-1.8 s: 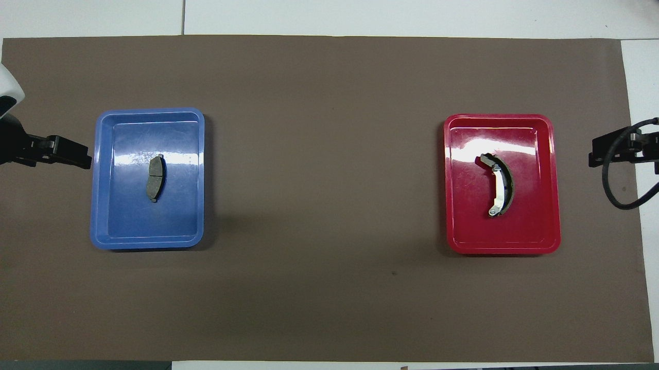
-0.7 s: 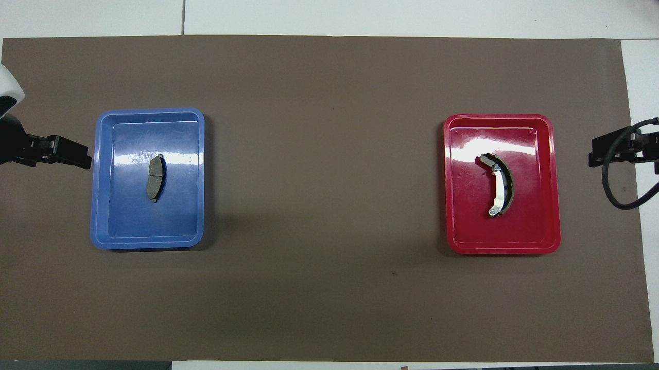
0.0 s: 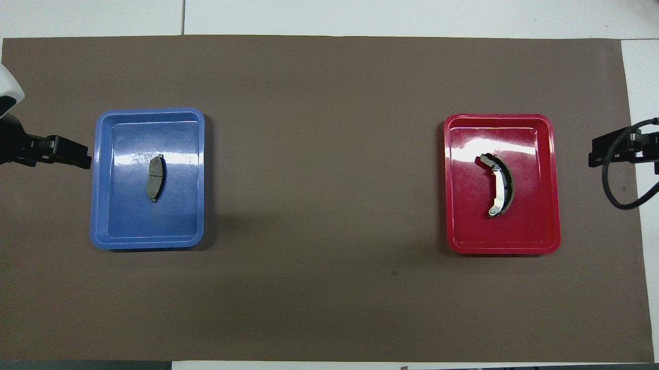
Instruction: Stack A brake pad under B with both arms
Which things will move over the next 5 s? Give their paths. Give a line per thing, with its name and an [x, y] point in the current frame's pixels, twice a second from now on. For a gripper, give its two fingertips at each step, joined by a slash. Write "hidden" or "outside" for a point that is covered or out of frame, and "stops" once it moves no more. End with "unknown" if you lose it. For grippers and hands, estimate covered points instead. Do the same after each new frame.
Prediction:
small dark grey brake pad: [155, 178] [155, 178] [155, 178] [155, 178] [155, 178] [155, 178] [153, 178] [168, 162] [246, 166] [285, 170] [293, 172]
robot's left gripper: [81, 161]/[29, 159] [87, 153]/[36, 152] [124, 159]/[81, 158] [169, 164]/[132, 161] [173, 168]/[138, 167] [171, 173]/[138, 172] [158, 175]/[144, 172] [175, 158]/[160, 154] [253, 159]/[237, 157] [289, 164]/[274, 162] [302, 167]/[288, 165]
robot's right gripper: [658, 166]/[595, 160] [658, 166]/[595, 160] [658, 166]/[595, 160] [656, 167]/[594, 161] [655, 168]/[593, 162] [655, 168]/[593, 162] [655, 168]/[593, 162] [623, 168]/[568, 162] [553, 177]/[512, 175] [527, 183]/[490, 183] [520, 185]/[486, 186]

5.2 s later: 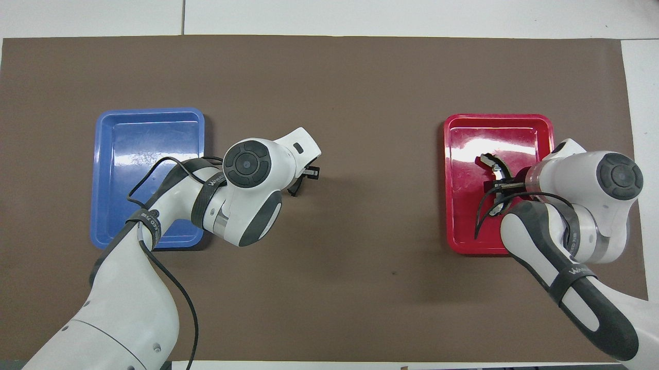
curved silver and black brake shoe: [499, 184] [501, 183] [495, 173] [427, 166] hidden hidden hidden hidden [297, 173] stops
robot's left gripper: [302, 167]/[288, 165] [306, 168]/[271, 165] [253, 162]/[215, 157] [150, 165]/[110, 154] [83, 181]/[36, 169] [59, 185]/[8, 174] stops
robot's right gripper: [518, 184]/[488, 186] [509, 186]/[493, 187] [511, 174]/[493, 175] [441, 170]/[422, 168] [371, 161]/[354, 157] [336, 171]/[320, 166] [316, 183]/[300, 178] [314, 179]/[298, 175] [313, 177]/[288, 170] [353, 155]/[314, 143] [501, 122]/[451, 114]

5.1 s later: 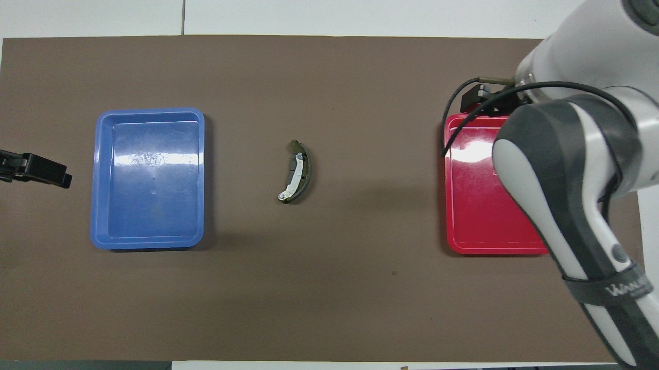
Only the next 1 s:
robot's right gripper: [525, 123]/[473, 115] [647, 146]/[586, 137] outside/[599, 171]

